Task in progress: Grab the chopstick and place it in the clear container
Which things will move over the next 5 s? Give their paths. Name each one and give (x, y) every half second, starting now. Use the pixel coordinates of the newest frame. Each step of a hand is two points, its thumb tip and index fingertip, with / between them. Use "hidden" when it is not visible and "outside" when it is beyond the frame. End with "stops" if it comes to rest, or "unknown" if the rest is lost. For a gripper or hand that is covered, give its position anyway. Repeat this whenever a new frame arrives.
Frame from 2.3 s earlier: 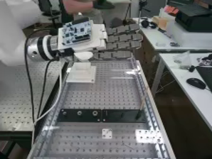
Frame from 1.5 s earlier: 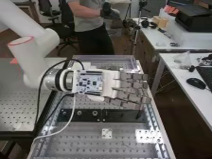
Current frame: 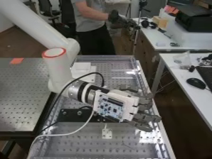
wooden chopstick: (144, 98) (144, 98) (144, 98) (144, 98) (144, 98) (144, 98) (144, 98) (145, 93) (151, 80) (154, 64) (139, 52)
five-fingered robot hand: (137, 92)/(151, 96) (139, 92)/(152, 97) (140, 92)/(153, 97) (141, 93)/(152, 98) (142, 94)/(151, 98) (143, 95)/(150, 98) (143, 95)/(150, 98) (145, 91)/(153, 93) (150, 72)/(157, 72) (151, 52)/(158, 50) (136, 38)/(141, 36)
gloved human hand on the left: (122, 19)/(127, 24) (122, 19)/(127, 24) (123, 19)/(128, 24) (123, 19)/(127, 24) (123, 19)/(127, 24) (124, 19)/(127, 24) (124, 18)/(127, 23) (125, 12)/(129, 18) (124, 6)/(128, 10) (123, 0)/(126, 3) (119, 0)/(123, 2)

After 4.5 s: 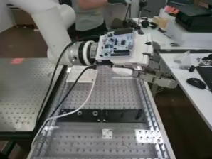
wooden chopstick: (154, 64) (139, 52) (127, 42) (124, 42) (121, 48) (121, 56) (121, 65) (118, 71) (119, 72) stops
five-fingered robot hand: (151, 52)/(158, 50) (136, 38)/(141, 36) (129, 31)/(133, 29) (128, 31)/(132, 29) (126, 39)/(130, 37) (128, 47)/(132, 46) (128, 58)/(132, 58) (124, 66)/(128, 67) (125, 65)/(132, 68) (125, 60)/(136, 64) (125, 39)/(140, 42)
gloved human hand on the left: (123, 0)/(126, 3) (119, 0)/(123, 2) outside (117, 1)/(121, 4) (116, 2)/(120, 7) (117, 4)/(121, 10) (116, 7)/(120, 13) (115, 8)/(119, 15) (116, 8)/(120, 15) (115, 4)/(120, 10) outside

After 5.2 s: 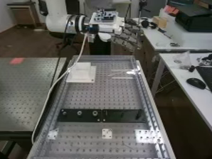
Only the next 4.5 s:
five-fingered robot hand: (126, 27)/(141, 29) (128, 20)/(146, 22) (128, 17)/(146, 22) (136, 4)/(158, 8) (134, 5)/(156, 7) (137, 5)/(159, 7) (140, 5)/(163, 7) (140, 5)/(163, 7) (140, 6)/(162, 7) (139, 6)/(161, 7)
bare human hand on the right: outside outside (126, 12)/(130, 13) (174, 9)/(182, 7) (184, 13)/(194, 10) (185, 12)/(194, 9) (186, 12)/(195, 9) stops

